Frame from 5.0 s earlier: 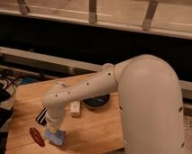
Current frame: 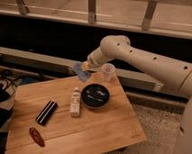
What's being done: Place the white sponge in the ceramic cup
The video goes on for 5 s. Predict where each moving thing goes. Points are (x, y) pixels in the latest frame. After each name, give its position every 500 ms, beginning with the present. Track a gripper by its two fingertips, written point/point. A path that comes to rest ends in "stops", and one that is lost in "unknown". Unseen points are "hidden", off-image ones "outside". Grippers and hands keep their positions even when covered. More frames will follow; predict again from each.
pale blue-white sponge: (82, 71) (83, 70) (85, 68) (87, 66) (89, 64) (90, 62) (92, 61) (94, 59) (96, 57) (97, 55) (101, 54)
robot's right gripper: (83, 70)/(85, 68) (78, 69)/(81, 68) (76, 66)/(78, 64) (72, 65)/(75, 64) (83, 57)/(86, 56) (104, 55)/(107, 55) (107, 57)/(111, 56) (105, 56)/(109, 55) (102, 55)/(105, 54) (102, 55)/(105, 54) (104, 52)/(107, 52)

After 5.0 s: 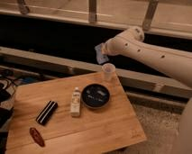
pale blue-white sponge: (101, 54) (103, 54) (104, 54) (106, 54) (107, 54) (109, 55) (110, 55) (111, 55) (113, 55) (114, 56) (116, 56)
robot's right gripper: (104, 52)/(107, 52) (110, 52)/(113, 53) (109, 52)/(112, 52) (108, 52)/(111, 52) (109, 52)/(112, 53) (111, 54)/(113, 55) (108, 53)/(111, 54) (107, 53)/(110, 53) (104, 52)/(107, 53) (108, 52)/(111, 53) (118, 55)/(121, 56)

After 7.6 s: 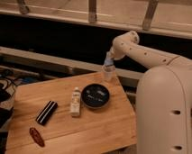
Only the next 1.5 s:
pale blue-white sponge: (109, 59) (107, 59) (103, 58) (104, 58)
robot's right gripper: (112, 58)/(114, 59) (109, 58)/(112, 59) (106, 58)/(108, 59) (105, 56)/(112, 59)

